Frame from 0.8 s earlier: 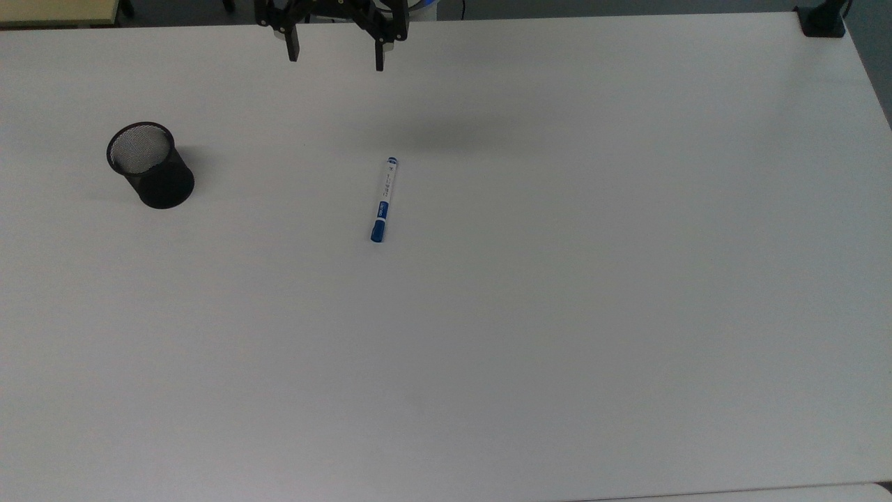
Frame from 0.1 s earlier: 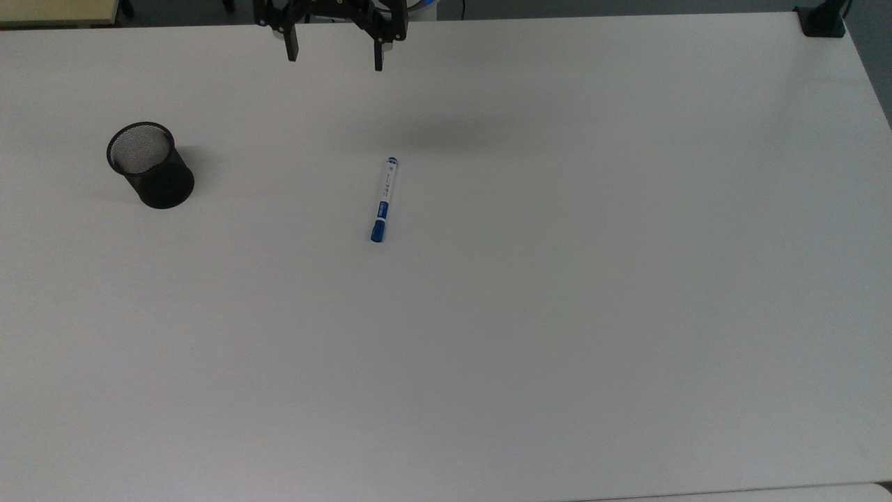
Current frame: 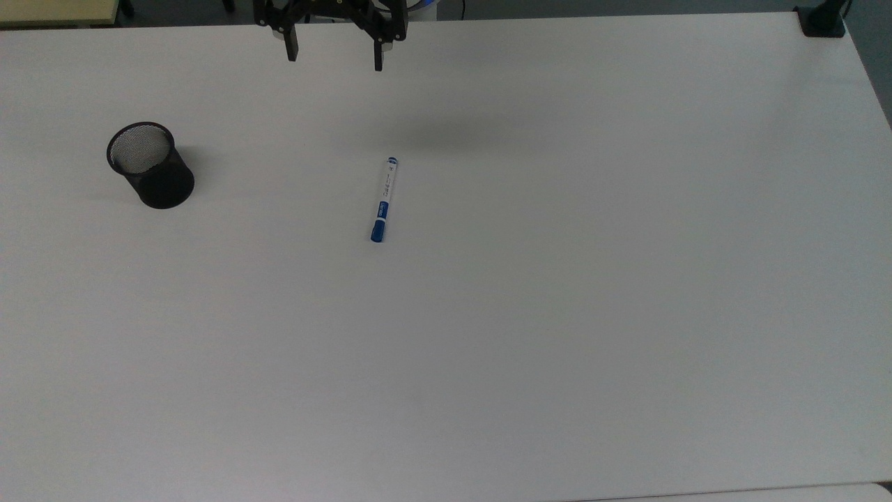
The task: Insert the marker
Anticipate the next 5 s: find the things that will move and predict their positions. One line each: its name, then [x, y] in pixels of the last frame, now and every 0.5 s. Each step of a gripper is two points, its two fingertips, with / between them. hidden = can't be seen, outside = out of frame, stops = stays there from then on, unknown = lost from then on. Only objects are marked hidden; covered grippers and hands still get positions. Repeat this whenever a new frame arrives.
blue and white marker: [385, 199] [385, 199] [385, 199] [385, 199] [384, 199] [378, 199] [274, 169] [148, 145] [116, 147] [128, 159] [134, 166]
gripper: [295, 56]/[374, 64] [296, 60]/[374, 66] [293, 117]/[363, 115] [328, 197]/[390, 201] [363, 218]/[395, 222] [372, 223]/[382, 225] [293, 196]/[305, 199] [113, 152]/[126, 157] [86, 154]/[98, 158] [108, 178]/[120, 182] [100, 174]/[127, 183]

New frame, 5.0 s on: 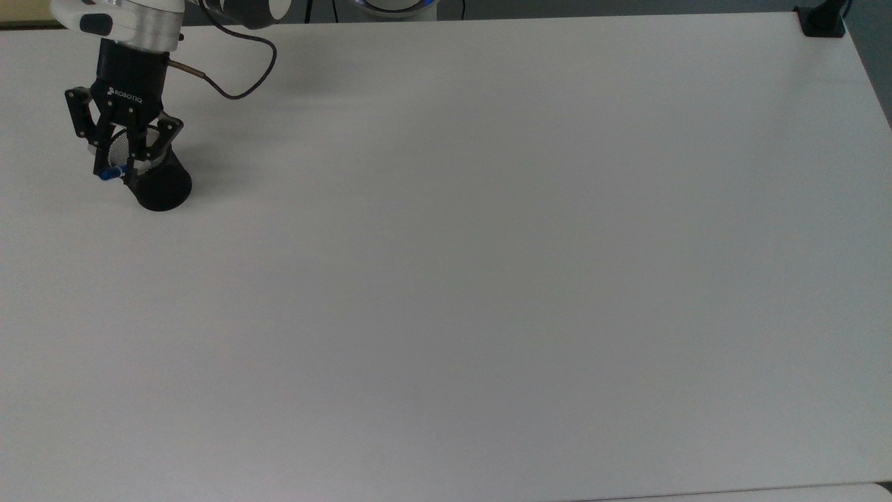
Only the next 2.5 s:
blue and white marker: [134, 166] [148, 172] stops
gripper: [102, 175]/[127, 183] [75, 149]/[139, 174] [100, 112]/[168, 141] [218, 62]/[290, 83] [285, 53]/[359, 68] [293, 66]/[370, 72]

